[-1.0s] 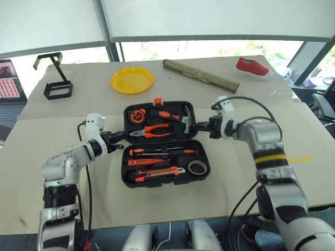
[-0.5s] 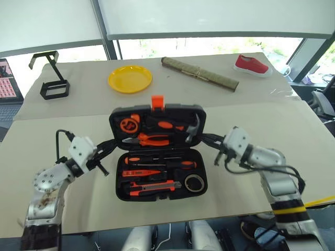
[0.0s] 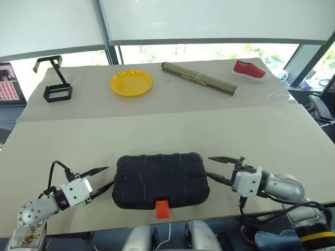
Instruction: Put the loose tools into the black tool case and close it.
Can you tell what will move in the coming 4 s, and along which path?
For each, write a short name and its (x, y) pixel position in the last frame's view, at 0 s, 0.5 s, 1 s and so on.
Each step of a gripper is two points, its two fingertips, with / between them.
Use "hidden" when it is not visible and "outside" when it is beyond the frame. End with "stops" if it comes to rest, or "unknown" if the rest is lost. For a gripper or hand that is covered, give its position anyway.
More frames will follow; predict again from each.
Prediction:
black tool case: (161, 181) (161, 181) (157, 172) (152, 158) (153, 157) (152, 157) (150, 157) stops
left gripper: (109, 167)/(114, 181) (123, 147)/(124, 151) (127, 156)/(127, 158) (121, 153)/(121, 155) (129, 146)/(129, 147) (148, 153)/(148, 154) (155, 154)/(155, 156) stops
right gripper: (208, 158)/(206, 173) (211, 197)/(210, 203) (188, 190)/(188, 192) (185, 159)/(185, 160) (190, 158)/(190, 160) (185, 163)/(185, 165) (178, 162)/(178, 164) (175, 164)/(175, 165) (173, 168)/(173, 169)

